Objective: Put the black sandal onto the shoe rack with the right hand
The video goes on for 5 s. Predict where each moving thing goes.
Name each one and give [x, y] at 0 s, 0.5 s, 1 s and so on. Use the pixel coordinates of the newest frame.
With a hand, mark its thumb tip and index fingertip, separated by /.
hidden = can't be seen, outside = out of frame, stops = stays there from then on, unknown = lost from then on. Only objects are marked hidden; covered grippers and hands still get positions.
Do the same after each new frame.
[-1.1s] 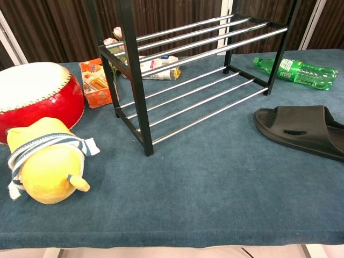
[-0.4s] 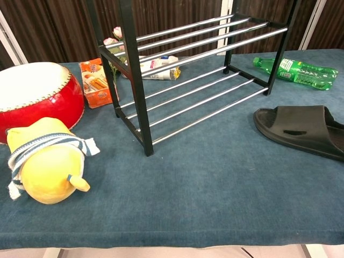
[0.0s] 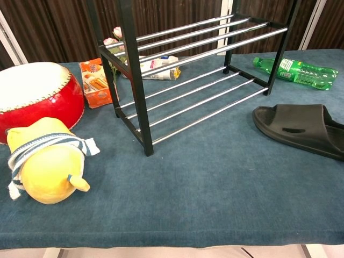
black slide sandal: [310, 132] [303, 127] [302, 121] [291, 109] [267, 97] [241, 91] [230, 89] [227, 88] [226, 85] stops
right robot hand: outside [337, 153]/[340, 112] [335, 145]/[343, 127] [328, 133]/[336, 116] [294, 118]/[302, 102] [258, 110]/[266, 95] [245, 107]/[252, 90] [243, 105]/[249, 82] [245, 103]/[249, 65] [254, 115]/[255, 68] outside

